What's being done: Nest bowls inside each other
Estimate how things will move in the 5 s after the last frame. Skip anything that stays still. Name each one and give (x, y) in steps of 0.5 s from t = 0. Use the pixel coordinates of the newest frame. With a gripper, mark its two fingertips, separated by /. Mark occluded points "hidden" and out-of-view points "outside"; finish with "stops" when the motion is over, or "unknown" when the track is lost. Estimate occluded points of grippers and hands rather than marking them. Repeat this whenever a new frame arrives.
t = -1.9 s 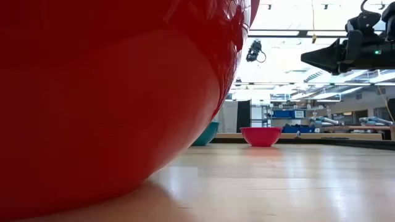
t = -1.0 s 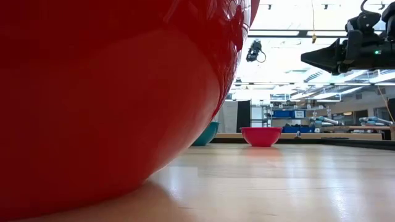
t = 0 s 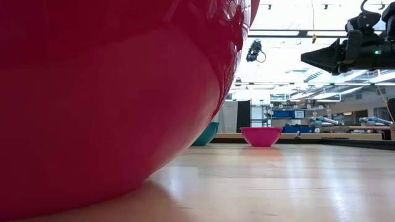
black robot gripper: (301, 56)/(301, 59) (301, 56)/(301, 59) (302, 51)/(302, 54) (291, 36)/(291, 42) (268, 20)/(268, 30) (230, 10)/(234, 22) (199, 18)/(208, 30) (174, 46)/(191, 55) (159, 86)/(183, 93) (155, 124)/(181, 131) (156, 140)/(171, 146)

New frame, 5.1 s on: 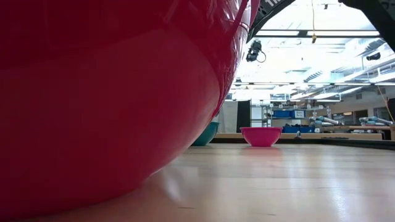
glossy crimson bowl: (111, 93) (115, 94) (115, 94) (115, 94) (115, 94) (115, 94) (115, 94) (116, 94) (120, 93) stops
black robot gripper: (157, 142)/(169, 148) (159, 142)/(164, 145) (152, 125)/(157, 128) (138, 71)/(144, 74) (125, 22)/(131, 25) outside outside outside outside outside outside

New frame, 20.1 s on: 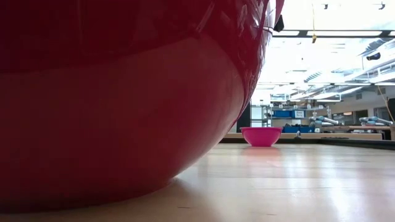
pink bowl: (261, 136) (261, 136) (261, 136) (261, 136) (261, 136) (261, 136) (261, 136) (260, 136) (256, 131) (255, 113) (250, 81)
black robot gripper: outside outside outside (227, 94)/(241, 99) (249, 105)/(264, 109) (268, 117)/(282, 119) (271, 129)/(283, 133) (267, 139)/(277, 145) (268, 133)/(272, 136) (267, 113)/(271, 116) (261, 82)/(265, 85)

